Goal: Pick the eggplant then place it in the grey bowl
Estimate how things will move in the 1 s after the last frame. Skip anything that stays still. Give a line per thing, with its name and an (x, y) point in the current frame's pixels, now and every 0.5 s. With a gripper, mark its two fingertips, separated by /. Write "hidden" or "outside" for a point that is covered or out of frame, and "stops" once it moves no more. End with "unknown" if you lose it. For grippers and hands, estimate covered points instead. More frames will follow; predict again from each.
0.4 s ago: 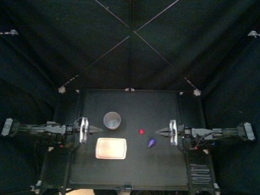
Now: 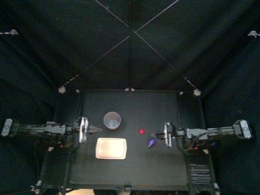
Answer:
right gripper: (151, 135)/(151, 136) (154, 137)/(154, 147) (151, 139)/(154, 148)

